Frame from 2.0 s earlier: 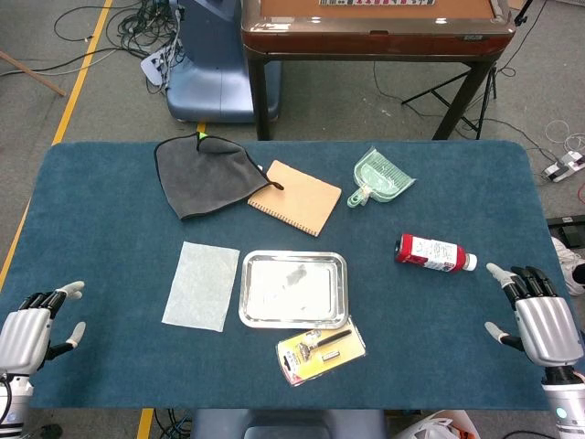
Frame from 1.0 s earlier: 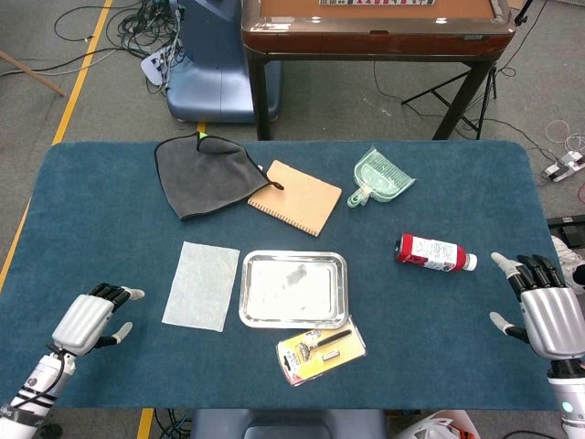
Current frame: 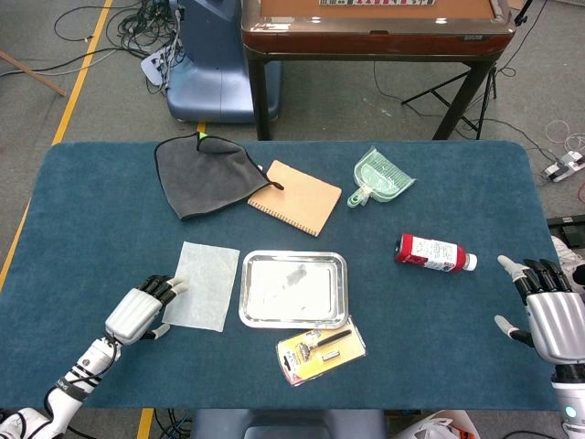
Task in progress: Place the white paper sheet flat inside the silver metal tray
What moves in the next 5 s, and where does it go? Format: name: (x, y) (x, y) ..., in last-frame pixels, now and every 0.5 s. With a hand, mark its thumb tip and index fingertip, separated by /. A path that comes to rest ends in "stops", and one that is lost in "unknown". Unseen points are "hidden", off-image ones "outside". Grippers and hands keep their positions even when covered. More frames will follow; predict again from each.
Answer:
white paper sheet: (201, 286) (201, 286) (202, 285) (206, 282) (211, 277) (215, 273) (218, 268) (228, 252) (261, 262) (283, 286) (283, 298)
left robot hand: (168, 326)/(186, 288) (164, 326)/(181, 287) (166, 323)/(182, 279) (170, 319)/(184, 272) (177, 312)/(189, 269) (179, 307)/(191, 268) (180, 292)/(191, 257) (206, 268)/(214, 246) (227, 261)/(239, 241) (252, 285)/(264, 274) (244, 295)/(255, 286)
right robot hand: (496, 317)/(499, 257) (496, 318)/(500, 258) (500, 320)/(504, 259) (502, 320)/(508, 260) (503, 319)/(510, 259) (504, 319)/(511, 260) (506, 320)/(514, 261) (507, 323)/(515, 262) (508, 324)/(516, 263) (513, 326)/(523, 265) (511, 326)/(521, 266)

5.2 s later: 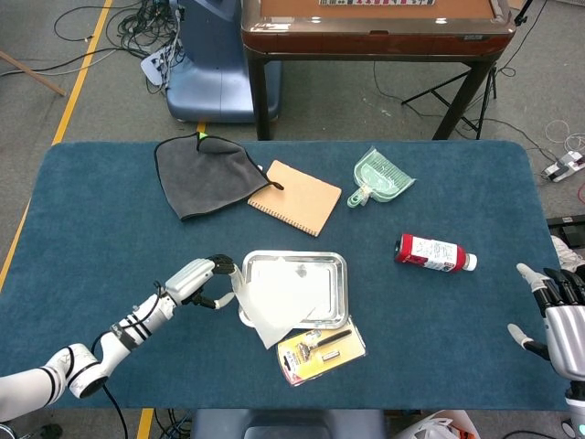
white paper sheet: (277, 299) (275, 301) (275, 301) (275, 301) (275, 301) (275, 301) (279, 299) (287, 297) (292, 296) stops
left robot hand: (232, 294)/(242, 284) (228, 290)/(237, 283) (226, 285)/(236, 276) (232, 303)/(245, 286) (249, 306)/(261, 285) (268, 303)/(278, 279) (274, 299)/(282, 277) (286, 299)/(294, 276) (295, 298)/(303, 275) (288, 298)/(296, 273) (263, 308)/(272, 283)

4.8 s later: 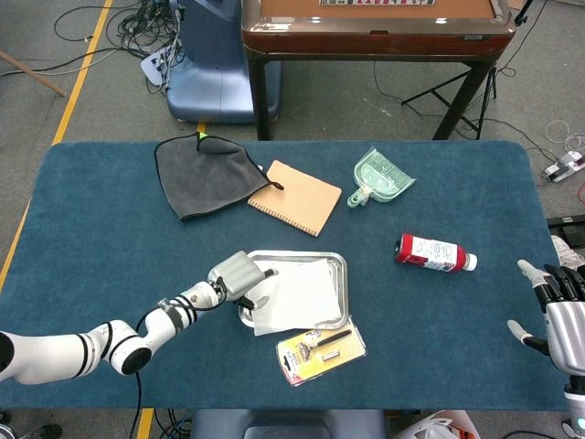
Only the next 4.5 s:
left robot hand: (268, 298)/(277, 273) (255, 323)/(265, 299) (252, 319)/(261, 295) (251, 314)/(262, 289) (250, 305)/(263, 277) (248, 289)/(263, 257) (178, 279)/(182, 236) (112, 303)/(112, 254) (107, 316)/(107, 267) (104, 325)/(103, 275)
right robot hand: (509, 321)/(519, 262) (505, 320)/(515, 261) (506, 321)/(516, 262) (508, 321)/(518, 262) (509, 322)/(520, 261) (509, 321)/(519, 261) (496, 316)/(499, 256) (482, 316)/(478, 256) stops

